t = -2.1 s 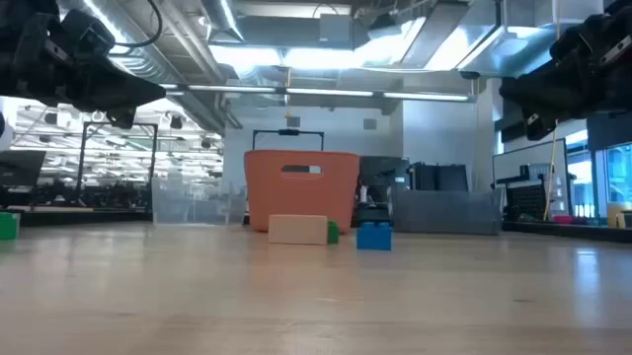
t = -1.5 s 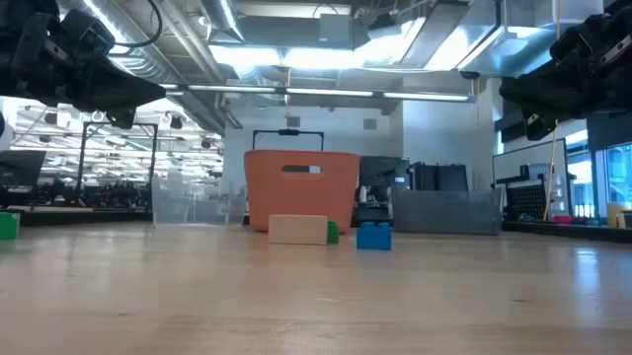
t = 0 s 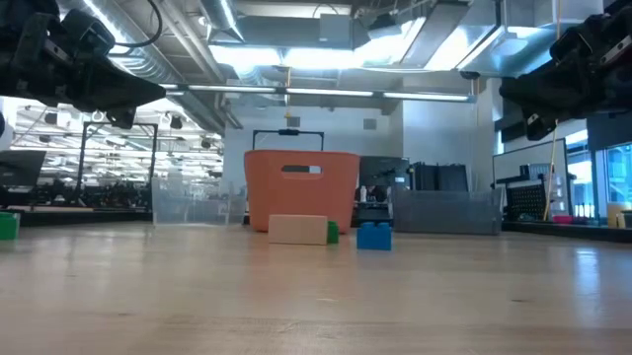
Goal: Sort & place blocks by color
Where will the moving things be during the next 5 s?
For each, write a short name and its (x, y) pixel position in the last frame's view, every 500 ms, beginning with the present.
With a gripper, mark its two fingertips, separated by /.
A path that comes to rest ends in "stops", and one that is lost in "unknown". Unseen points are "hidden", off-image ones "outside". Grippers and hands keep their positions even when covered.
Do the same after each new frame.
robot's left gripper: (164, 95)/(164, 95) (164, 95)/(164, 95) (164, 95)/(164, 95) (164, 95)/(164, 95) (164, 95)/(164, 95) (164, 95)/(164, 95) (164, 95)/(164, 95) (164, 95)/(164, 95) (164, 95)/(164, 95) (158, 10)/(158, 10) outside

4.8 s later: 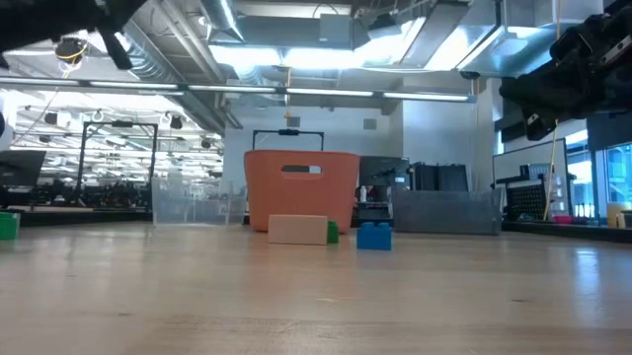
small blue block: hidden hidden hidden hidden hidden hidden hidden (2, 194) (188, 43) (238, 3) (240, 1)
robot's left gripper: outside outside (4, 29)/outside outside outside outside outside outside (244, 19)/(235, 7) outside outside

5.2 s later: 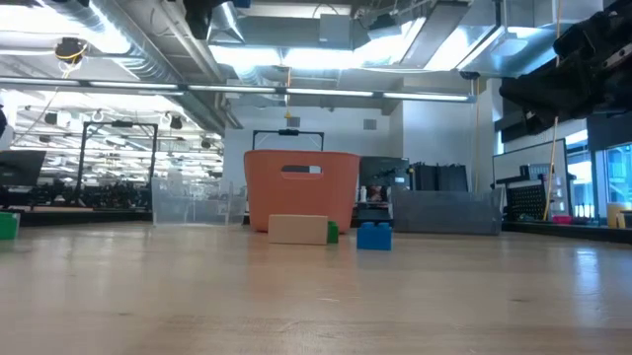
small blue block: (240, 1) (242, 4) (250, 11) (284, 10) (298, 9) (319, 12) (354, 18) (389, 24) (412, 59) (428, 114) hidden
robot's left gripper: outside outside (267, 8)/outside (299, 6)/outside outside (310, 3)/outside (311, 3)/outside outside (218, 14)/outside stops
robot's right gripper: (500, 91)/(499, 93) (513, 4)/(511, 7) outside outside/(350, 24) outside/(296, 35) outside/(284, 27) outside/(286, 18) (360, 13)/(359, 32) (404, 6)/(405, 25) (416, 110)/(426, 116) (422, 179)/(440, 184)

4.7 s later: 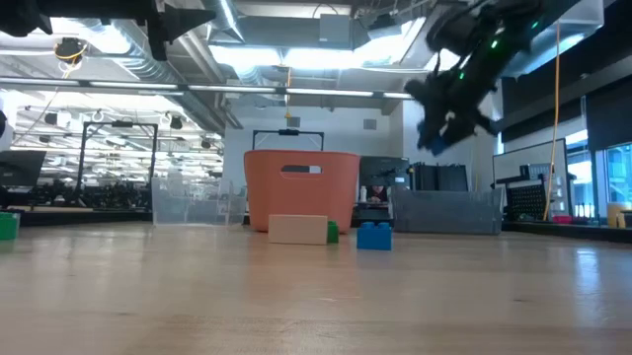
long blue block: (374, 236) (374, 236) (374, 236) (374, 236) (374, 236) (374, 236) (374, 236) (374, 236) (379, 236) (387, 236) (395, 236)
robot's left gripper: (217, 12)/outside (217, 12)/outside (220, 17)/outside (221, 27)/(218, 1) stops
robot's right gripper: (420, 150)/(431, 154) (422, 178)/(440, 183) (401, 10)/(401, 37) outside outside (366, 67)/(380, 98) (350, 187)/(380, 199) (351, 188)/(380, 199) (356, 191)/(402, 206) (354, 209)/(403, 224) (360, 233)/(409, 244)

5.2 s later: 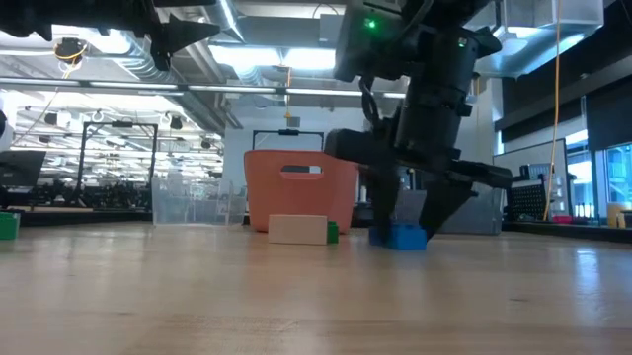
long blue block: (398, 236) (437, 190) (434, 122) (410, 63) (392, 15) (385, 1) hidden hidden hidden (353, 31) (394, 105)
robot's right gripper: (386, 241)/(421, 245) (468, 219)/(485, 221) (417, 93)/(423, 114) (404, 55)/(407, 78) outside/(380, 10) outside outside outside outside (339, 19)/(346, 32) (395, 110)/(405, 113)

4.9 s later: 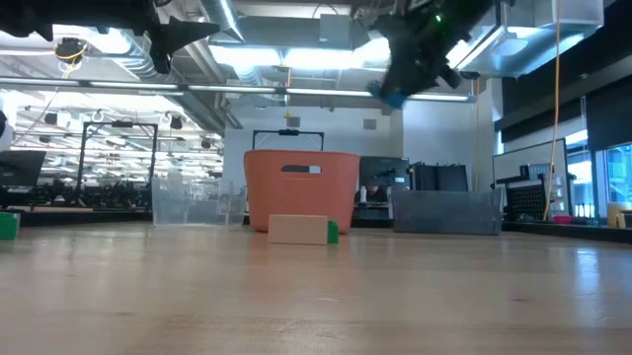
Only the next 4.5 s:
long blue block: (386, 94) (422, 144) (439, 167) (461, 185) hidden hidden hidden hidden hidden hidden
robot's right gripper: (382, 98)/(393, 103) (421, 150)/(432, 151) (432, 170)/(445, 173) (437, 185)/(465, 192) (398, 135)/(424, 158) outside/(389, 47) outside/(387, 13) outside/(385, 6) stops

